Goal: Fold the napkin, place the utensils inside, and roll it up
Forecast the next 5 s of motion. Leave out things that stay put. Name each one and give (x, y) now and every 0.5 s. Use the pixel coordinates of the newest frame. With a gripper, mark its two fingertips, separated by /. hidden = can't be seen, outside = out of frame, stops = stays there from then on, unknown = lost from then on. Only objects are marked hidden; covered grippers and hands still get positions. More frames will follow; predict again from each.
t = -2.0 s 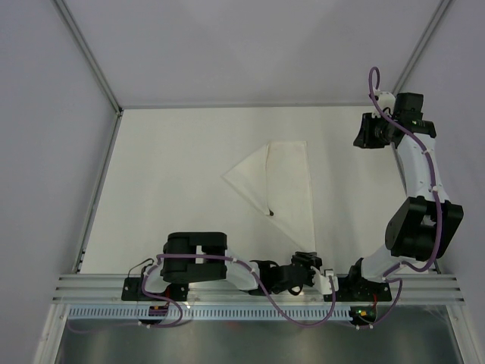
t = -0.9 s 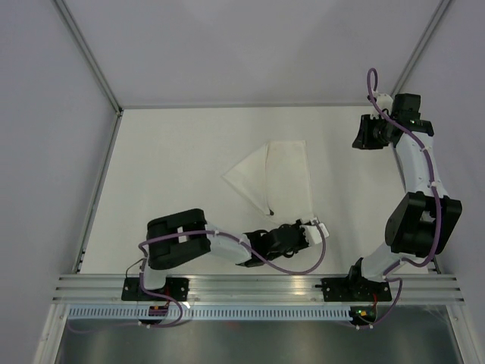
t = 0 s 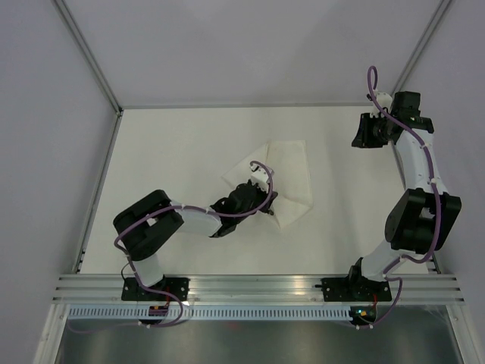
robot's left gripper: (277, 193)/(277, 193) (261, 177)/(261, 177) (253, 174)/(253, 174) (247, 173)/(247, 173) (241, 174)/(241, 174) (238, 176)/(238, 176) (235, 179)/(235, 179) (235, 181)/(235, 181) (234, 181)/(236, 180) (231, 173)/(235, 171) (224, 173)/(228, 171)
robot's right gripper: (353, 144)/(358, 144) (353, 144)/(357, 144) (351, 145)/(355, 145) (348, 145)/(352, 145) (344, 145)/(348, 145) (341, 147)/(345, 147) (340, 149)/(344, 149) (333, 153)/(337, 152) (314, 169)/(317, 168) (311, 170)/(314, 169) (292, 176)/(294, 175)

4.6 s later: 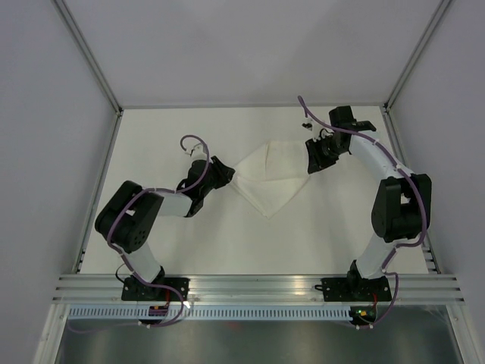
robot's left gripper: (229, 171)/(233, 169) (220, 176)/(224, 174) (204, 184)/(208, 181) (188, 156)/(191, 152) (174, 125)/(178, 121) (174, 127)/(178, 123) (174, 127)/(178, 123) (174, 127)/(178, 124) (176, 129)/(180, 125) (176, 135)/(180, 131) (177, 138)/(181, 134)
robot's right gripper: (309, 172)/(312, 170) (281, 179)/(282, 178) (254, 189)/(256, 187) (251, 193)/(254, 189) (244, 198)/(249, 192) (244, 201)/(249, 194) (244, 200)/(249, 193) (247, 197)/(249, 193) (247, 197)/(247, 197) (247, 194)/(248, 194) (246, 200)/(250, 194)

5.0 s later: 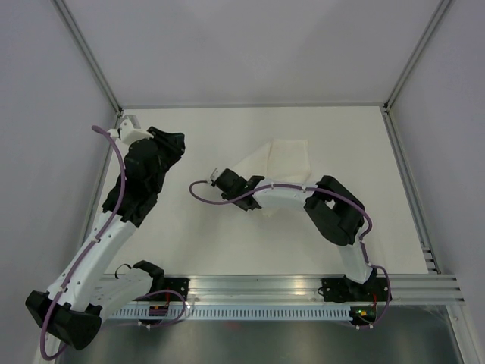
white cloth napkin: (273, 174) (273, 174) (273, 174) (274, 172) (273, 171) (271, 175) (272, 183) (275, 190) stops
robot's left gripper: (177, 138)/(181, 134) (177, 138)/(181, 134) (176, 138)/(180, 135) (176, 139)/(180, 135) (178, 139)/(182, 135) (181, 146)/(185, 143) (207, 187)/(212, 184) (228, 192)/(238, 190) (222, 204)/(234, 198) (239, 211)/(248, 202) (232, 196)/(244, 192)
robot's right gripper: (246, 200)/(250, 194) (249, 199)/(253, 190) (250, 197)/(253, 191) (250, 193)/(254, 187) (250, 192)/(254, 187) (249, 196)/(250, 194) (249, 205)/(250, 205) (255, 213)/(256, 213) stops

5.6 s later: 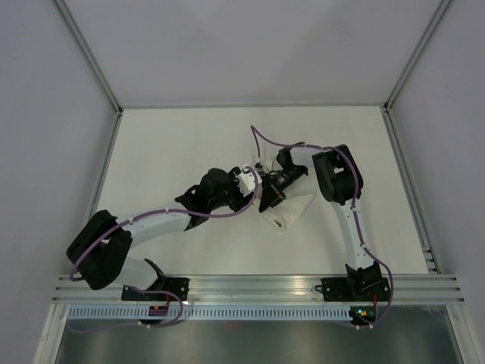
white cloth napkin: (280, 191) (282, 191) (284, 191) (286, 192) (288, 193) (288, 193) (288, 193) (289, 193) (289, 193) (291, 193) (291, 190)
robot's left gripper: (241, 181)/(250, 195) (252, 167)/(257, 184) (259, 179)/(261, 196) (263, 186)/(264, 203) (271, 197)/(269, 214) (270, 207)/(268, 219) (272, 211)/(270, 221) (272, 215)/(271, 216) (272, 215)/(272, 220) (275, 217)/(275, 217) (276, 213)/(276, 213)
robot's right gripper: (261, 211)/(262, 212) (262, 211)/(263, 211) (268, 212)/(269, 212) (275, 219)/(276, 219) (276, 219)/(276, 219) (276, 219)/(276, 219) (276, 219)/(276, 219) (277, 219)/(277, 219) (277, 219)/(277, 219) (278, 218)/(280, 218) (279, 201)/(283, 199)

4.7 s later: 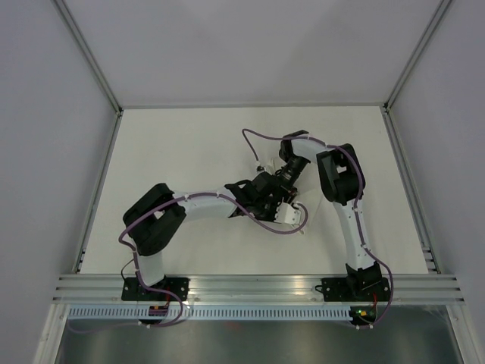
robot's left gripper: (275, 216)/(275, 216) (277, 213)/(277, 213) (277, 213)/(277, 213) (278, 212)/(278, 212) (281, 206)/(281, 206) (280, 209)/(280, 209) (282, 208)/(282, 208) (282, 208)/(282, 208) (286, 201)/(286, 201) (288, 197)/(288, 197) (290, 189)/(290, 190)
robot's right gripper: (277, 213)/(280, 213) (283, 195)/(288, 193) (286, 195)/(291, 192) (309, 181)/(315, 177) (310, 191)/(314, 183) (302, 197)/(305, 190) (313, 177)/(315, 175) (303, 191)/(303, 191) (307, 188)/(307, 188) (317, 183)/(317, 183) (316, 190)/(316, 190)

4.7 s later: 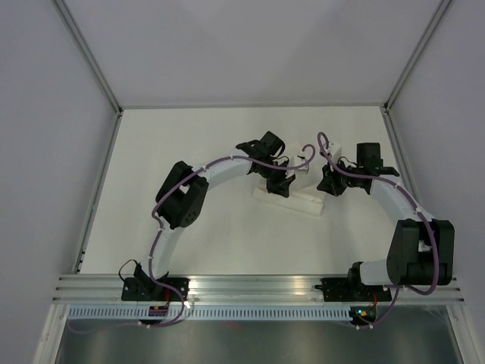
white cloth napkin: (292, 184) (290, 189) (289, 190) (289, 190) (289, 190) (289, 190) (288, 190) (284, 194) (287, 199) stops
robot's left gripper: (288, 196)/(288, 196) (290, 188)/(290, 189) (286, 181)/(286, 182) (266, 154)/(268, 155) (248, 147)/(252, 148) (247, 147)/(251, 147) (246, 149)/(249, 150) (213, 144)/(215, 143) (235, 154)/(237, 155) (269, 198)/(271, 204) (290, 219)/(290, 226)
robot's right gripper: (318, 187)/(318, 186) (311, 196)/(311, 195) (300, 213)/(302, 206) (290, 227)/(291, 213) (286, 227)/(287, 214) (284, 220)/(286, 212) (283, 217)/(283, 216) (277, 219)/(277, 219) (287, 229)/(287, 229) stops

